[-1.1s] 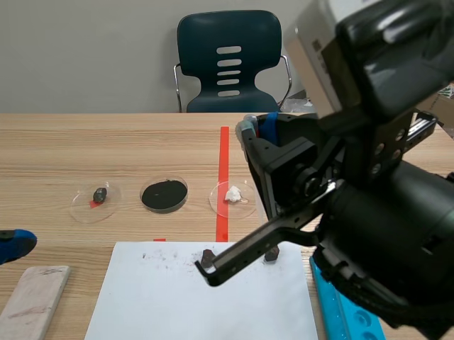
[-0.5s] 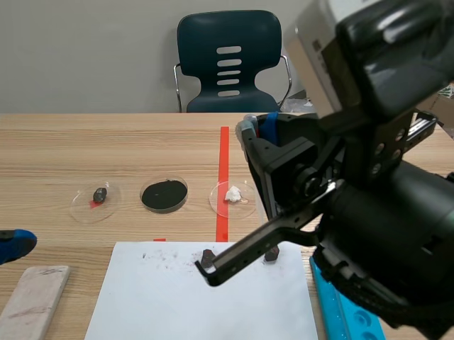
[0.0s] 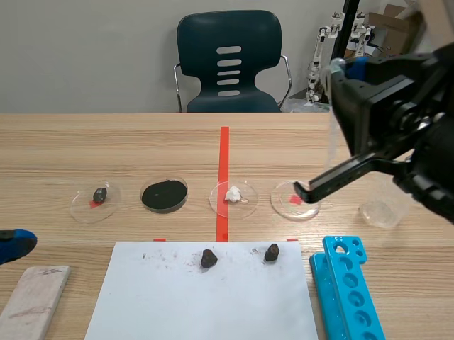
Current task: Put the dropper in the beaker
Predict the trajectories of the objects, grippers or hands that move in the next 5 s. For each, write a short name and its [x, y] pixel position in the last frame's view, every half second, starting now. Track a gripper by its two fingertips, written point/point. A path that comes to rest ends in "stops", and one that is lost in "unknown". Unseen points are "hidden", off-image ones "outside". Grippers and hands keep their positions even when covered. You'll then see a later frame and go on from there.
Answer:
clear plastic dropper with red tape: [335, 112] [424, 84] hidden hidden hidden hidden [431, 144] [422, 148] [400, 161] [393, 172] [393, 173]
right gripper: [332, 72]/[347, 68] [434, 37]/[450, 34] outside outside outside outside [439, 116]/[448, 114] [428, 121]/[438, 118] [405, 135]/[415, 133] [395, 148]/[405, 146] [387, 151]/[406, 145]

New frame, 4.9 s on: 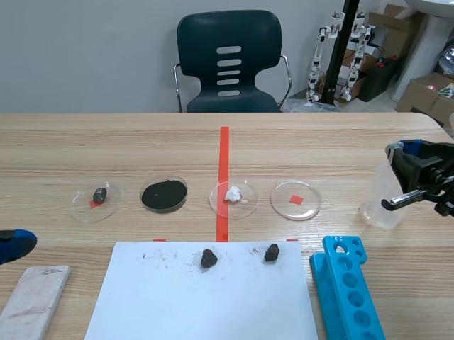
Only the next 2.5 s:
right gripper: [392, 149]/[403, 146] [370, 158]/[419, 139] stops

